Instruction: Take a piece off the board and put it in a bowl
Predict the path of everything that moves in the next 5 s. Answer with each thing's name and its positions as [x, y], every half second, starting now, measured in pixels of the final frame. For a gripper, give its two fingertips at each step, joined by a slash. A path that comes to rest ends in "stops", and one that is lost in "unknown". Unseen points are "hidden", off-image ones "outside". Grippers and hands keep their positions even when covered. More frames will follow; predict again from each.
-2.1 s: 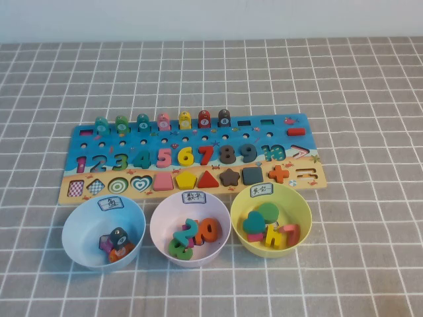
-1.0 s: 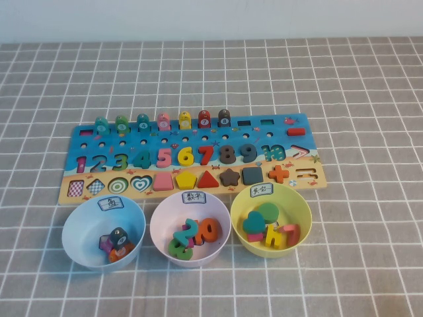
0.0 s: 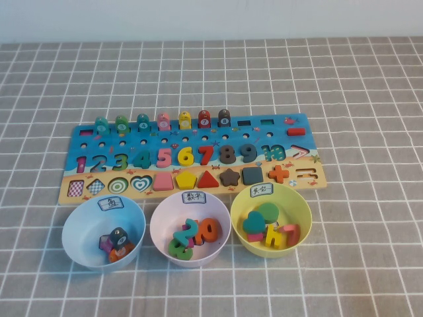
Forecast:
robot's right gripper: outside outside [410, 247]/[410, 247] [329, 217]/[329, 217] [300, 175]/[304, 174] [290, 164]/[310, 160] [284, 167]/[306, 164] [273, 172]/[294, 170] [271, 175]/[295, 174] [269, 169]/[294, 168] [269, 172]/[293, 171]

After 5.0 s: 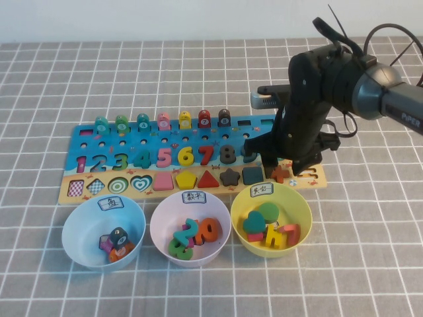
orange plus-shaped piece: [278, 174] [278, 174] [278, 174] [278, 174] [281, 164] [285, 152] [305, 172] [298, 212] [283, 237] [280, 237] hidden
robot's right gripper: [269, 172]/[293, 171] [268, 173]/[291, 171] [268, 177]/[291, 175] [270, 176]/[288, 175] [268, 171]/[287, 170] [274, 163]/[293, 160] [296, 169]/[316, 165] [287, 218]/[306, 207] [280, 226]/[297, 216] [281, 237]/[298, 227] [279, 239]/[296, 229]

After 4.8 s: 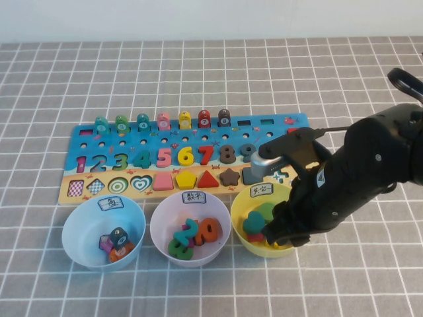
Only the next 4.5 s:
yellow H-shaped piece: [274, 238] [273, 235] [272, 232] stops
robot's right gripper: [279, 237]/[297, 227] [278, 242]/[296, 232] [276, 243]/[298, 230] [300, 224]/[301, 224] [360, 246]/[360, 246] [386, 268]/[386, 268] outside outside outside outside

